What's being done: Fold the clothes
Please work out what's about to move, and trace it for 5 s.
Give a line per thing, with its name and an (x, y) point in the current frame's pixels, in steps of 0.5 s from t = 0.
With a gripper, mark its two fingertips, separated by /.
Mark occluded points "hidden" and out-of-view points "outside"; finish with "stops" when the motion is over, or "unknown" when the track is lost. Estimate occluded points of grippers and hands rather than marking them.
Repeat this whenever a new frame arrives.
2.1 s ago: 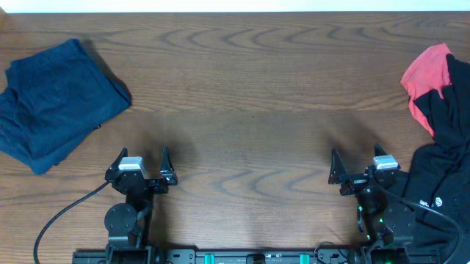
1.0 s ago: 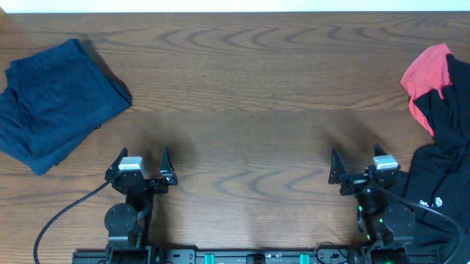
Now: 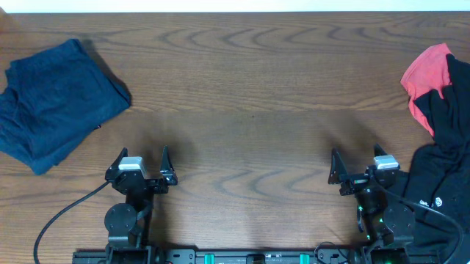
black T-shirt with white logo: (444, 169) (444, 169) (444, 169) (441, 164) (439, 158) (379, 132) (351, 113) (347, 112) (347, 112) (346, 111) (340, 103)
coral red shirt: (436, 91) (436, 91) (436, 91) (433, 101) (429, 113) (414, 91) (406, 100) (406, 101) stops
robot's left gripper: (127, 150)/(166, 148) (133, 162)/(170, 160) (138, 163)/(175, 161) (147, 165)/(182, 164) (147, 165)/(182, 164) (147, 163)/(182, 161) (147, 159)/(182, 158) (148, 146)/(182, 143) (155, 150)/(187, 146) stops
robot's right gripper: (334, 149)/(373, 145) (346, 158)/(385, 163) (350, 157)/(388, 168) (380, 177)/(408, 193) (399, 178)/(399, 178) (328, 89)/(330, 88) (307, 96)/(321, 94) (385, 133)/(405, 145) (384, 158)/(402, 172) (377, 159)/(377, 159) (308, 103)/(308, 103)

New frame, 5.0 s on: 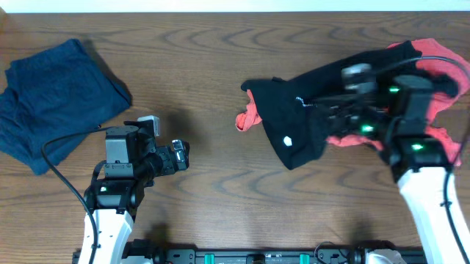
black T-shirt with white logo: (340, 103) (325, 106) (322, 107) (321, 106) (320, 105) (298, 109) (270, 113) (255, 122) (260, 138) stops
coral red shirt: (406, 104) (406, 106) (405, 106) (404, 106) (403, 106) (396, 108) (387, 110) (386, 117) (398, 129) (400, 132) (407, 128)
robot's left gripper: (155, 150)/(187, 146) (157, 149)/(190, 145) (192, 143)/(222, 147) (233, 153)/(259, 156) (249, 147)/(250, 147) (157, 116)/(158, 116) (154, 128)/(154, 127) (150, 129)/(150, 128) (142, 129)/(143, 129) stops
robot's right gripper: (308, 103)/(308, 103) (258, 131)/(262, 127) (337, 110)/(364, 112) (370, 126)/(397, 137) (374, 132)/(395, 141) (362, 130)/(364, 130) (335, 135)/(338, 136) (420, 157)/(424, 160) (451, 138)/(456, 144) (359, 146)/(366, 149) (376, 134)/(380, 135)

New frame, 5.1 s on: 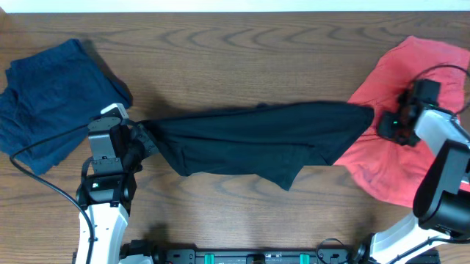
black T-shirt with white logo: (261, 139) (265, 145) (265, 145) (265, 145) (265, 145) (265, 145) (265, 145) (265, 145) (265, 145) (267, 145) (279, 141)
coral red shirt: (408, 128) (433, 139) (434, 150) (434, 150) (437, 150) stops
robot's left gripper: (142, 130)/(143, 129) (141, 130)/(144, 129) (140, 131)/(144, 129) (141, 140)/(145, 138) (142, 145)/(146, 143) (139, 149)/(151, 142) (147, 154)/(163, 145) (150, 149)/(166, 140) (152, 147)/(168, 138) (152, 146)/(168, 137) (172, 143)/(185, 136)
robot's right gripper: (387, 133)/(390, 134) (463, 171)/(465, 173) (455, 136)/(463, 143) (371, 156)/(382, 161) (416, 170)/(426, 180) (458, 153)/(468, 165) (349, 130)/(362, 134) (282, 155)/(295, 150) (263, 187)/(275, 178) (279, 178)/(279, 178) (325, 135)/(325, 135)

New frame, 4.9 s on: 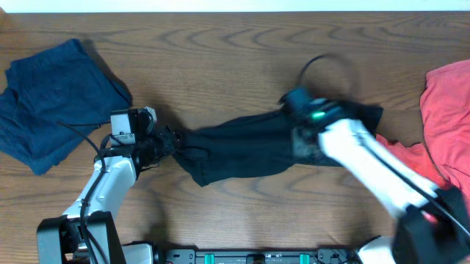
black T-shirt with white logo: (278, 141) (285, 143) (285, 143) (285, 143) (283, 141) (279, 137) (275, 105) (271, 113) (268, 109) (266, 60) (259, 34)
robot's left gripper: (169, 144)/(182, 136) (179, 144)/(195, 134) (188, 141)/(203, 135) (188, 131)/(199, 127) (193, 135)/(202, 133) (191, 113)/(192, 112) (175, 80)/(175, 80) (164, 96)/(165, 96) (162, 69)/(163, 69) outside (166, 82)/(166, 82)
robot's right gripper: (317, 143)/(317, 143) (341, 133)/(341, 133) (341, 134)/(341, 134) (341, 135)/(341, 135) (341, 135)/(341, 135) (354, 128)/(354, 128) (405, 86)/(405, 86) (435, 80)/(435, 80) (421, 68)/(421, 68) outside (404, 71)/(404, 71)

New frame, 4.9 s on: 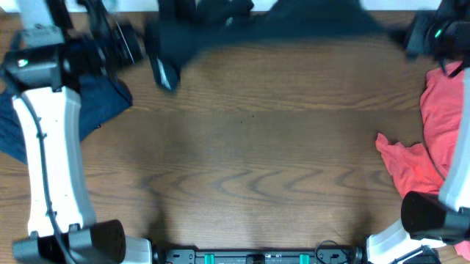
black T-shirt with white logo: (257, 26) (265, 65) (272, 105) (277, 129) (277, 129) (270, 122) (264, 117) (264, 117) (264, 117) (262, 123) (266, 118)
robot's left gripper: (158, 49)/(158, 49) (182, 172)/(187, 170) (175, 180)/(194, 174) (176, 170)/(196, 161) (186, 158)/(187, 158) (141, 118)/(141, 118) (136, 152)/(153, 138) (178, 164)/(194, 155) (212, 181)/(217, 179) (198, 200)/(199, 200) (188, 171)/(189, 171)
robot's right gripper: (415, 43)/(415, 43) (391, 152)/(391, 152) (403, 165)/(403, 165) (404, 164)/(404, 164) (403, 163)/(403, 163) (381, 152)/(382, 152) (372, 155)/(374, 156) (372, 155)/(374, 155) (372, 155)/(374, 155) (375, 162)/(376, 162) (372, 154)/(372, 154)

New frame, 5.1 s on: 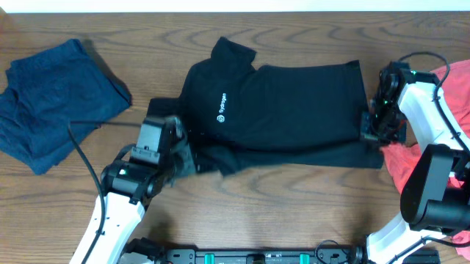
black T-shirt with white logo: (267, 116) (268, 113) (269, 112) (269, 112) (269, 112) (269, 112) (267, 126) (265, 140) stops
robot's left gripper: (190, 153)/(191, 153) (190, 122)/(193, 122) (172, 120)/(182, 116) (183, 137)/(194, 133) (191, 106)/(196, 104) (172, 143)/(186, 138) (170, 153)/(184, 149) (166, 181)/(181, 176) (163, 110)/(191, 105) (194, 74)/(216, 71) (216, 81)/(217, 81)
robot's right gripper: (370, 143)/(370, 143) (363, 115)/(370, 117) (362, 124)/(370, 126) (362, 129)/(370, 132) (362, 130)/(370, 132) (358, 134)/(365, 136) (352, 146)/(358, 148) (369, 174)/(369, 174) (365, 133)/(384, 140) (361, 137)/(379, 143) (363, 133)/(378, 139)

